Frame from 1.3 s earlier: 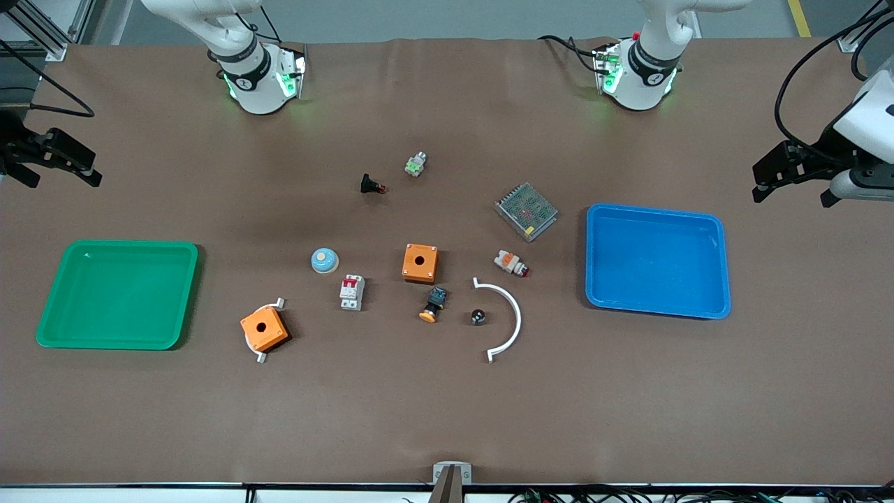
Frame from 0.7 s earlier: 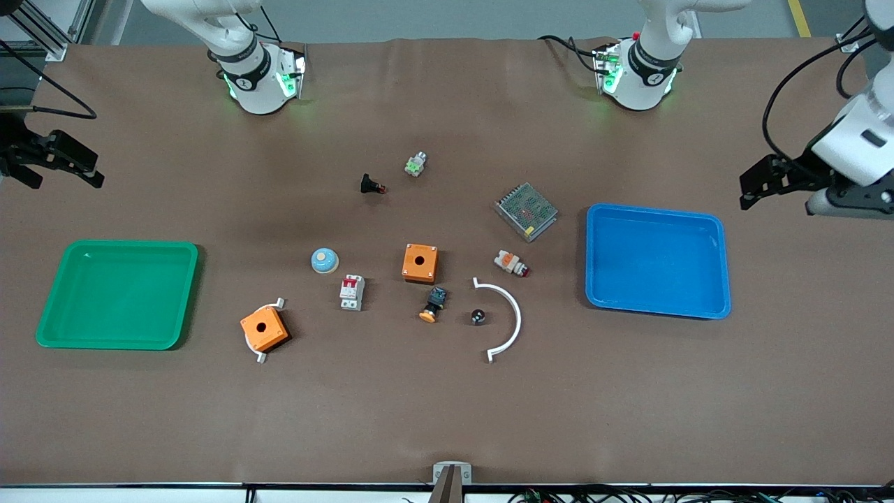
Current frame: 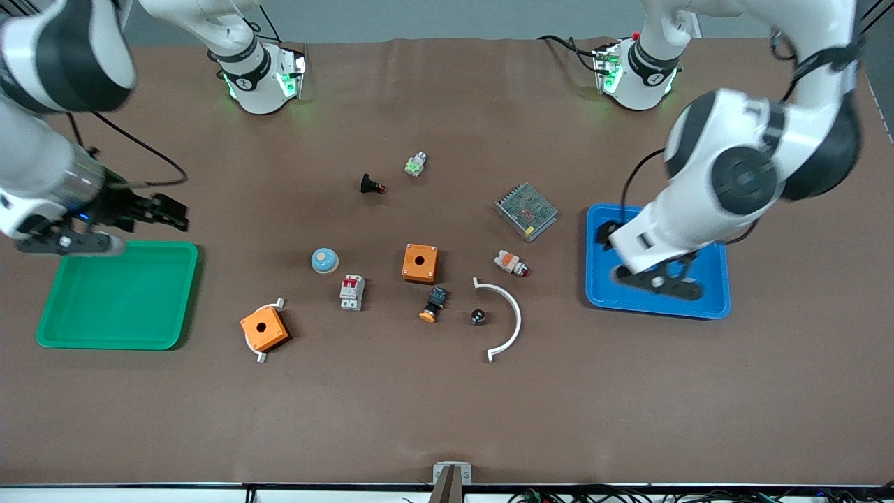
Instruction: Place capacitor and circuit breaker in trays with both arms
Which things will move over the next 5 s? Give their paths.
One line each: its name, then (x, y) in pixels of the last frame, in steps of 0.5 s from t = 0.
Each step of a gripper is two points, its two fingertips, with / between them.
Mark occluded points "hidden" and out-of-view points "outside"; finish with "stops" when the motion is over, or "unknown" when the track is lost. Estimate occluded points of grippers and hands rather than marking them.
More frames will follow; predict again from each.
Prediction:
white circuit breaker with red switches: (352, 292) (352, 292) (352, 292) (343, 292) (333, 292) (287, 288) (177, 282) (133, 280) (144, 280) (150, 285) (151, 286)
small black cylindrical capacitor: (478, 317) (478, 317) hidden hidden hidden hidden hidden hidden (664, 270) stops
robot's left gripper: (605, 249)/(653, 260) (518, 302)/(561, 310) (460, 315)/(498, 319) (456, 318)/(489, 321) (460, 318)/(486, 321) (469, 320)/(483, 322) (489, 327)/(503, 327) (573, 315)/(588, 314) (652, 284)/(666, 284) (663, 271)/(677, 272) (656, 275)/(686, 276)
robot's right gripper: (138, 228)/(188, 227) (263, 258)/(307, 261) (319, 280)/(354, 284) (337, 289)/(367, 292) (345, 293)/(361, 294) (275, 282)/(292, 284) (152, 283)/(172, 281) (113, 283)/(131, 279) (129, 281)/(146, 277) (131, 286)/(152, 282) (108, 290)/(148, 280)

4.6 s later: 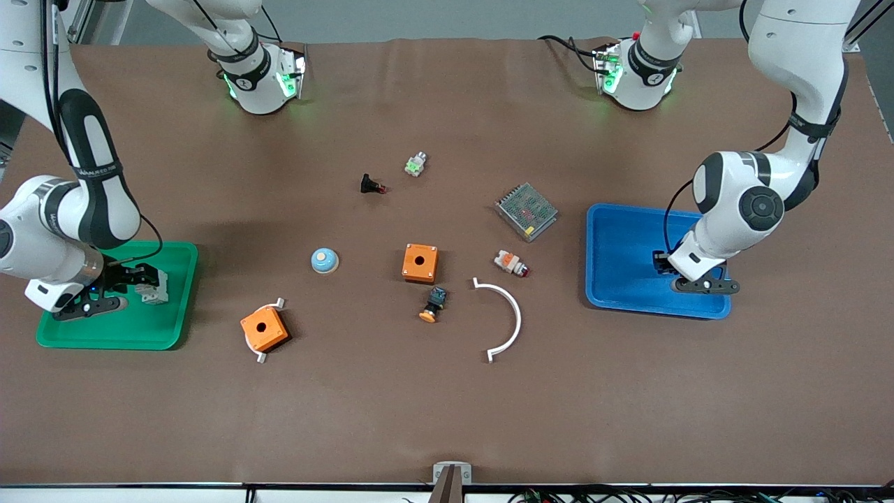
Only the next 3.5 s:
robot's left gripper: (661, 271)/(674, 272) (658, 280)/(696, 281) (688, 288)/(734, 289) (737, 269)/(792, 270) (770, 239)/(834, 241) (788, 207)/(857, 211) (776, 212)/(843, 216) (773, 204)/(838, 208)
robot's right gripper: (125, 288)/(154, 282) (98, 287)/(139, 276) (79, 260)/(125, 254) (62, 216)/(115, 213) (54, 194)/(108, 191) stops

